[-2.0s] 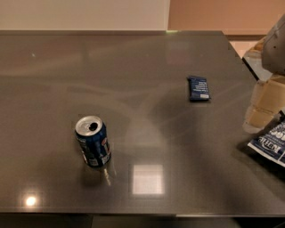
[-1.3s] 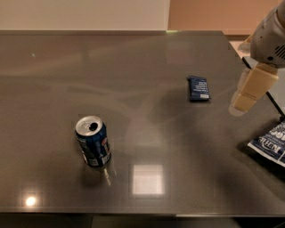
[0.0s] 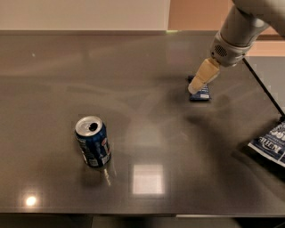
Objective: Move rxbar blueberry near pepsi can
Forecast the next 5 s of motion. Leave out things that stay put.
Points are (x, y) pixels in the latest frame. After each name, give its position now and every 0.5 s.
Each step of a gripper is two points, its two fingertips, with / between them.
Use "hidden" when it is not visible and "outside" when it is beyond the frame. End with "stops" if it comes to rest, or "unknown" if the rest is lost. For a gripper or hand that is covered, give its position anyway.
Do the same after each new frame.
blue RXBAR blueberry bar: (199, 88) (199, 88) (199, 88) (199, 88) (199, 88) (199, 88) (200, 87) (201, 88) (199, 89) (193, 93) (184, 101)
robot gripper with tan fingers: (191, 91)/(229, 61) (186, 93)/(233, 70) (184, 95)/(232, 75) (184, 95)/(228, 78) (185, 96)/(225, 81) (186, 95)/(219, 85) (191, 93)/(212, 87) (196, 92)/(210, 87) (195, 95)/(206, 88) (191, 100)/(200, 92) (183, 109)/(191, 99)

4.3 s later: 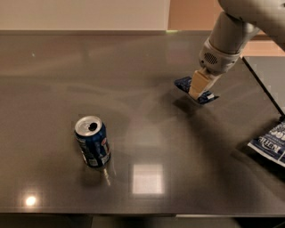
blue RXBAR blueberry bar: (196, 90) (187, 98) (183, 102) (184, 106) (182, 116) (178, 131) (171, 142) (163, 146) (156, 148) (151, 150) (150, 152)
robot gripper with tan fingers: (193, 97)/(203, 90) (186, 106)/(194, 97) (182, 109)/(189, 100) (183, 114)/(190, 104) (182, 125)/(188, 114) (180, 140)/(185, 128) (175, 152)/(179, 139) (167, 157)/(171, 144) (161, 159)/(165, 146) (156, 162)/(161, 144) (154, 168)/(162, 136)

